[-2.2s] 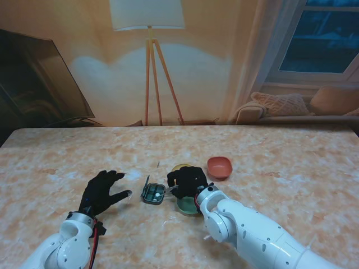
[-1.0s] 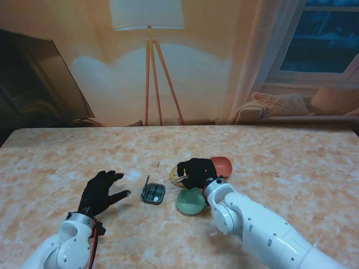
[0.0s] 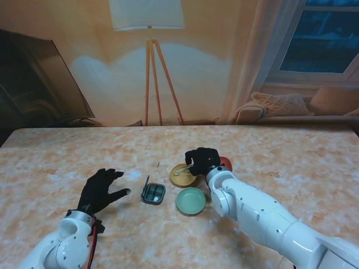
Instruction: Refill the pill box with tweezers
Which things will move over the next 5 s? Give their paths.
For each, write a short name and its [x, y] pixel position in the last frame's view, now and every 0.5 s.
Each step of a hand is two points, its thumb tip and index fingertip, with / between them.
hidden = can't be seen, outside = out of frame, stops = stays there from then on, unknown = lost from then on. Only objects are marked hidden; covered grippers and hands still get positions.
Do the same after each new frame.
metal tweezers: [187, 168] [187, 169] [187, 169] [186, 169] [187, 170] [187, 169] [183, 173] [173, 180] [172, 180] [172, 180] [183, 172]
small pale green pill: [176, 174] [176, 174] [176, 174] [175, 174] [176, 175] [176, 175] [172, 178] [162, 186] [160, 186] [159, 189] [159, 189]
right black-gloved robot hand: [190, 169]/[188, 163] [190, 170]/[189, 165] [189, 171]/[188, 166] [188, 171]/[187, 166] [188, 171]/[188, 167] [189, 171]/[189, 166] [185, 174]/[185, 169] [175, 182]/[174, 177] [173, 182]/[173, 177] [173, 182]/[173, 176] [184, 174]/[183, 168]

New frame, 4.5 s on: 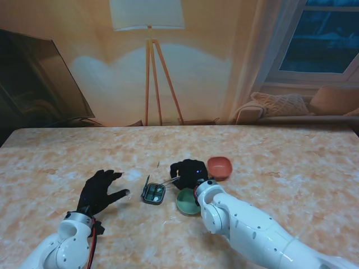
metal tweezers: [172, 180] [183, 172] [194, 167] [198, 166] [197, 167] stops
right black-gloved robot hand: [173, 182]/[173, 176] [184, 174]/[183, 168] [196, 168]/[195, 163] [200, 167]/[200, 161] [199, 168]/[199, 163] stops

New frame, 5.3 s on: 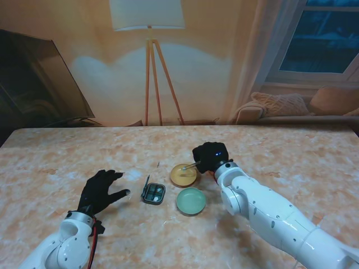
metal tweezers: [194, 164] [182, 172] [171, 183] [173, 182] [175, 180] [185, 170] [209, 161] [224, 161] [228, 164] [228, 168] [228, 168]
small pale green pill: [183, 169] [171, 177] [159, 187] [160, 189] stops
right black-gloved robot hand: [197, 165]/[196, 160] [184, 173]/[183, 168] [172, 185]/[172, 179] [174, 185]/[175, 178] [175, 182]/[176, 176] [188, 172]/[189, 166] [211, 162]/[212, 156] [225, 163]/[227, 156] [229, 166]/[230, 159] [225, 163]/[227, 154] [221, 161]/[223, 144]

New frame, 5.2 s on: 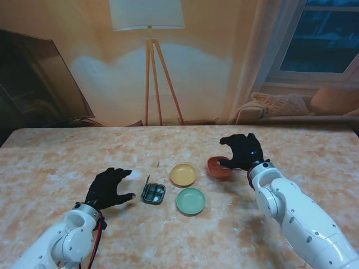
left black-gloved robot hand: [135, 196]/[131, 171] [139, 198]/[137, 172] [141, 198]/[141, 172] [143, 202]/[143, 174] [146, 203]/[145, 174] [148, 202]/[147, 174] [149, 202]/[147, 175] stops
right black-gloved robot hand: [218, 162]/[220, 142] [216, 164]/[217, 142] [214, 164]/[214, 142] [211, 164]/[212, 142] [209, 165]/[209, 143] [195, 166]/[195, 150] [173, 168]/[173, 162] [157, 175]/[156, 171] [146, 181]/[148, 177] [151, 184]/[154, 180] [156, 183]/[159, 180]

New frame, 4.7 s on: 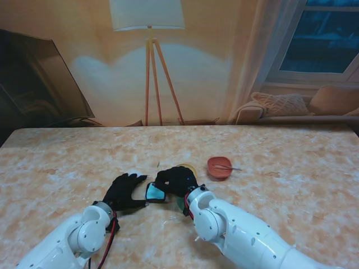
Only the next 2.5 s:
left black-gloved robot hand: [148, 203]/[147, 177] [147, 204]/[146, 177] [139, 200]/[136, 173] [136, 199]/[131, 171] [134, 198]/[128, 169] [132, 197]/[124, 167]
right black-gloved robot hand: [154, 184]/[156, 180] [158, 183]/[161, 180] [166, 170]/[170, 161] [180, 174]/[183, 159] [195, 182]/[197, 162] [211, 190]/[212, 165]

